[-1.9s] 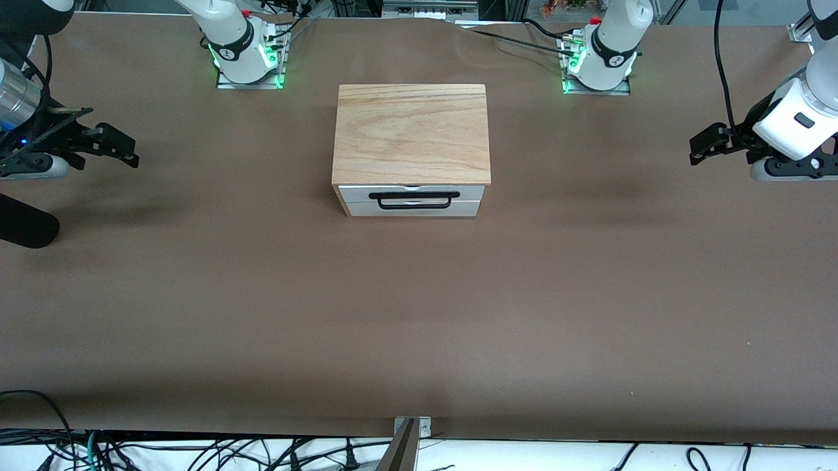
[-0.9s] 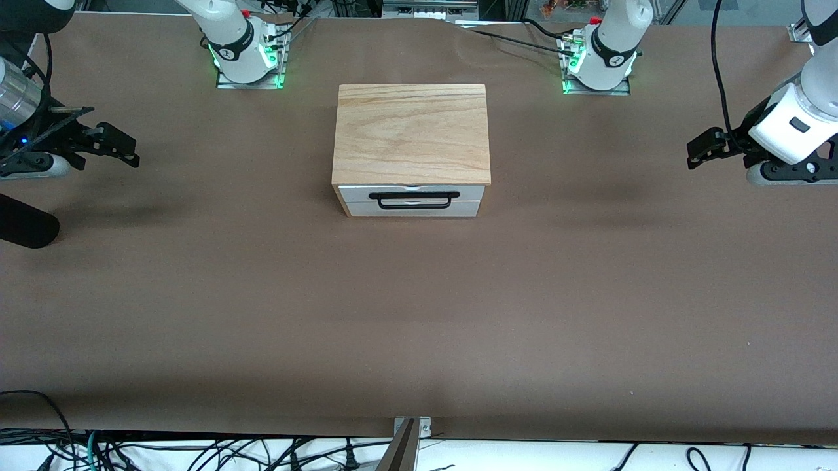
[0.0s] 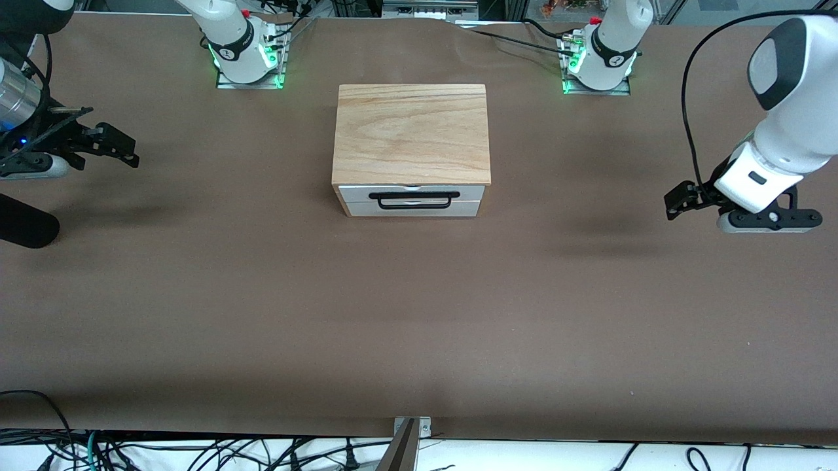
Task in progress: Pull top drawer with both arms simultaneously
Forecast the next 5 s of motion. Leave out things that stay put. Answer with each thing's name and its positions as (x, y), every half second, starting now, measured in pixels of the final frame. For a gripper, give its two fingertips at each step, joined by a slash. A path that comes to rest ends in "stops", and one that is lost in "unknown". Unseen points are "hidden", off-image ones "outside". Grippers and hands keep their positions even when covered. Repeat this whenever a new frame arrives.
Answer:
robot's left gripper: (669, 215)/(717, 214) (649, 234)/(693, 234) (590, 235)/(624, 234) (555, 237)/(578, 244) (508, 232)/(522, 248) (484, 211)/(490, 232) (469, 206)/(469, 224) (447, 203)/(447, 214) (444, 200)/(444, 209) stops
robot's right gripper: (85, 165)/(134, 163) (87, 163)/(136, 161) (112, 164)/(158, 160) (184, 161)/(215, 151) (251, 180)/(267, 166) (300, 201)/(304, 185) (342, 205)/(339, 189) (374, 206)/(371, 191) (384, 205)/(382, 196) stops

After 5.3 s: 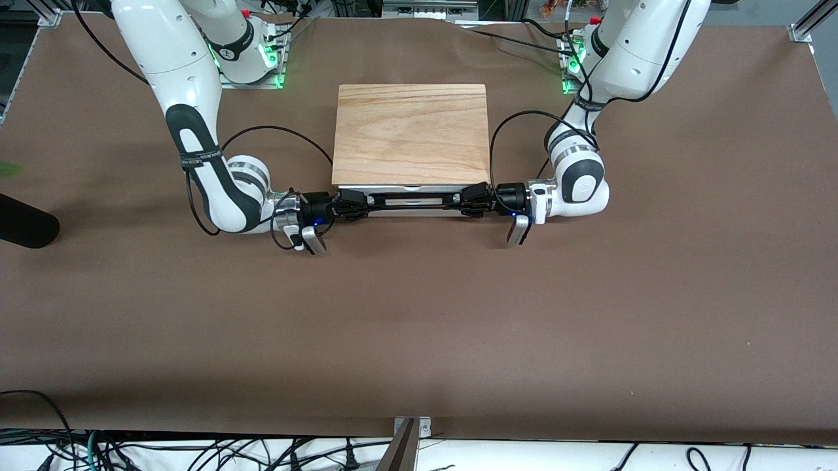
white-fronted wooden drawer with black handle: (412, 149) (412, 154) (412, 168) (412, 185) (413, 197) (413, 207) (414, 215) stops
robot's left gripper: (442, 201)/(442, 205) (443, 206)/(443, 210) (443, 222)/(443, 225) (444, 241)/(444, 243) (445, 260)/(445, 262) (445, 268)/(445, 269) (450, 274)/(449, 275) (458, 278)/(457, 281) (473, 281)/(469, 284) (529, 279)/(532, 285) (593, 218)/(622, 228)
robot's right gripper: (386, 204)/(385, 201) (386, 209)/(385, 206) (386, 223)/(385, 221) (385, 241)/(385, 239) (384, 258)/(384, 256) (383, 264)/(382, 262) (366, 279)/(364, 273) (350, 281)/(348, 269) (295, 275)/(309, 264) (216, 247)/(244, 230) (136, 184)/(184, 175)

